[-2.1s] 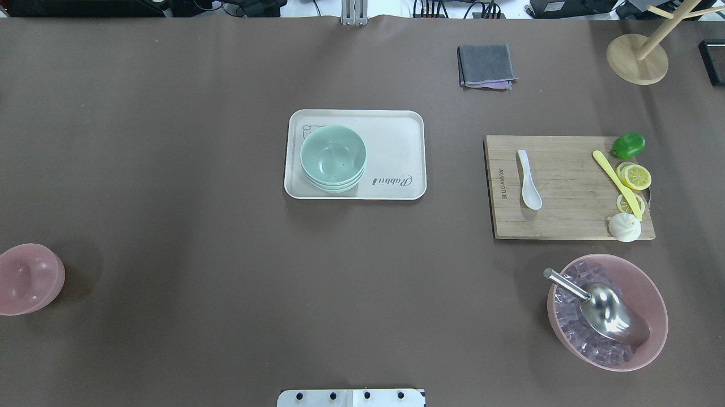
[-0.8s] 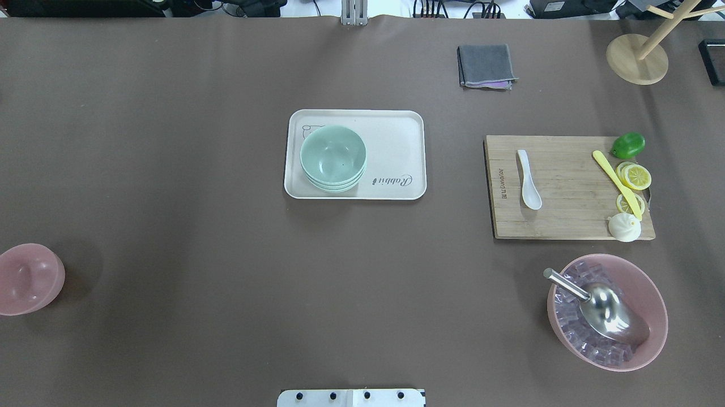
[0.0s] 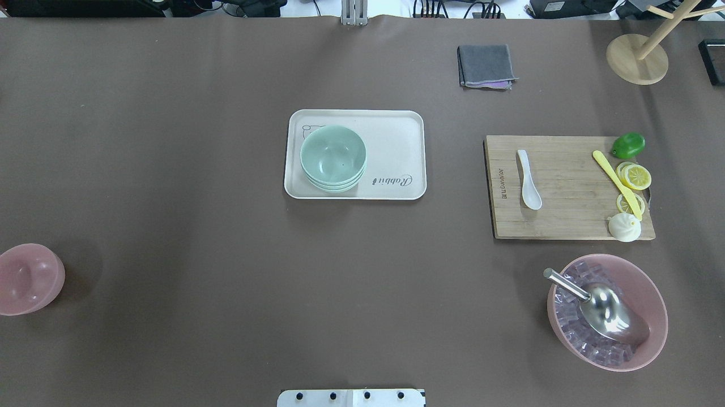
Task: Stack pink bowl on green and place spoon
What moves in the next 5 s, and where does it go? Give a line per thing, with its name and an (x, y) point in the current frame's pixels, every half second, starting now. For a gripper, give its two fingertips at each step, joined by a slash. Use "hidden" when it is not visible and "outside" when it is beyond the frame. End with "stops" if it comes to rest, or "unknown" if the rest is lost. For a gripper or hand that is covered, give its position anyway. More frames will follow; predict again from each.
small pink bowl: (27, 279) (27, 279) (27, 279) (27, 279) (27, 279) (27, 279) (27, 279) (27, 279) (27, 279) (26, 277) (35, 249)
robot's left gripper: outside outside outside outside outside outside outside outside outside/(2, 278) outside outside
robot's right gripper: outside outside outside outside outside outside outside outside outside outside (669, 132)/(711, 135)

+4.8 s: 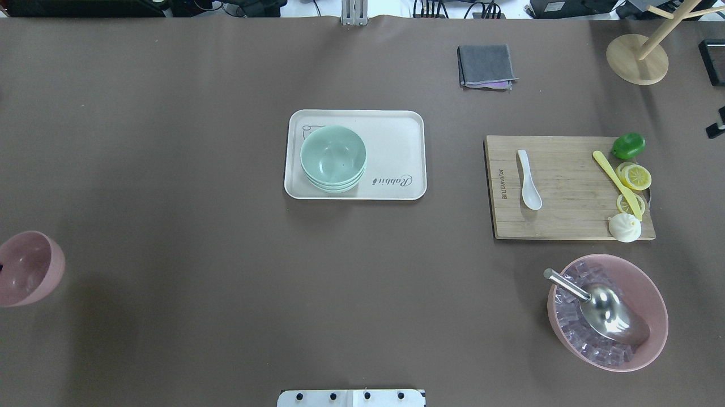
small pink bowl: (26, 269) (51, 211) (136, 137) (201, 96) (228, 93) (235, 94) (254, 95) (297, 117) (329, 135) (332, 142) (333, 148)
white ceramic spoon: (529, 182) (529, 182) (529, 182) (529, 182) (529, 183) (526, 180) (520, 167) (515, 147) (512, 132) (510, 128) (511, 125)
robot's left gripper: outside (19, 219)/(20, 219) (108, 141)/(110, 140) (177, 114)/(178, 113) (197, 115)/(198, 114) (201, 118)/(203, 117) (220, 114)/(221, 113) (273, 147)/(274, 146) (298, 151)/(299, 150) (302, 158)/(303, 157) (304, 163)/(305, 162)
robot's right gripper: (712, 135)/outside (589, 131)/(632, 134) (521, 145)/(561, 148) (510, 161)/(547, 162) (507, 167)/(533, 168) (516, 168)/(523, 168) (508, 147)/(514, 147) (500, 123)/(507, 124) (499, 111)/(506, 112) (497, 107)/(504, 108) (499, 104)/(505, 105)

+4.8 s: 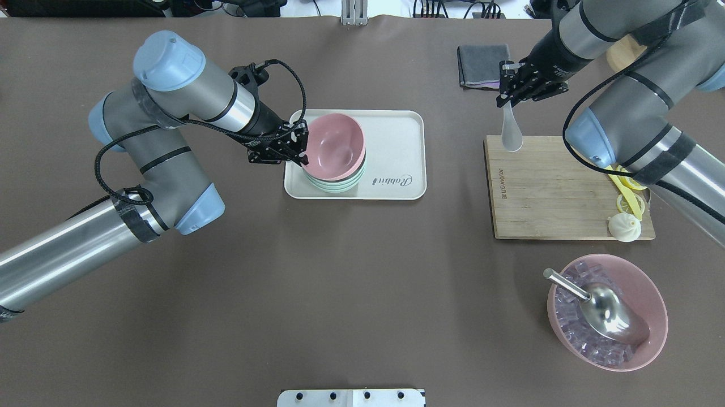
white ceramic spoon: (511, 125) (512, 125) (504, 120) (481, 109) (427, 118) (371, 128) (341, 135) (338, 138) stops
robot's left gripper: (303, 161)/(304, 161) (305, 163)/(306, 163) (297, 162)/(316, 153) (269, 141)/(304, 122) (156, 102)/(189, 85) (88, 113)/(122, 108) (88, 113)/(122, 109) (88, 114)/(123, 110) (66, 107)/(104, 102) outside/(22, 97) outside
robot's right gripper: (498, 105)/(505, 106) (499, 104)/(506, 105) (499, 101)/(506, 103) (475, 86)/(482, 89) (399, 89)/(406, 92) (350, 103)/(357, 106) (340, 113)/(347, 116) (327, 107)/(359, 118) (361, 98)/(403, 112) (507, 102)/(554, 93) (667, 122)/(718, 105)

